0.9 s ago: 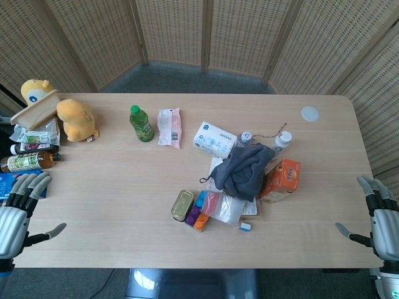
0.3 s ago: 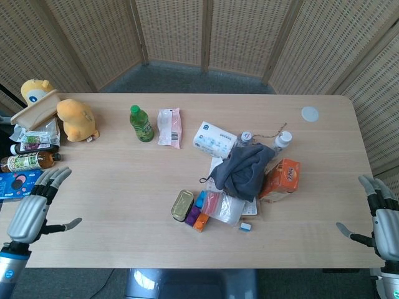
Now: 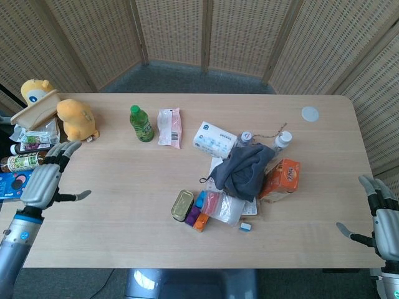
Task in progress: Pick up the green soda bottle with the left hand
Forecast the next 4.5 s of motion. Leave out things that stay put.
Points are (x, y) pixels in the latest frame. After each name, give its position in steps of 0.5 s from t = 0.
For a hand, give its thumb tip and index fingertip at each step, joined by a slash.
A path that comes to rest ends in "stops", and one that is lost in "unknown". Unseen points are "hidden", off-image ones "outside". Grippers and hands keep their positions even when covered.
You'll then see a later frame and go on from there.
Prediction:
green soda bottle: (142, 124) (142, 124) (142, 124) (142, 124) (142, 124) (139, 125) (137, 124) (138, 114) (144, 96) (138, 93)
left robot hand: (90, 191)/(81, 143) (120, 158)/(115, 112) (135, 137)/(128, 94) (140, 132)/(133, 90) (145, 138)/(138, 97) (143, 138)/(132, 97) (141, 136)/(129, 99) (141, 122)/(133, 101) (146, 106)/(138, 86) (140, 107)/(132, 83)
right robot hand: (337, 224)/(360, 177) (339, 222)/(362, 176) (344, 220)/(368, 174) (347, 217)/(373, 173) (346, 217)/(371, 174) (345, 218)/(369, 174) (345, 219)/(368, 174) (343, 219)/(367, 174) (341, 220)/(366, 174) (340, 222)/(363, 175)

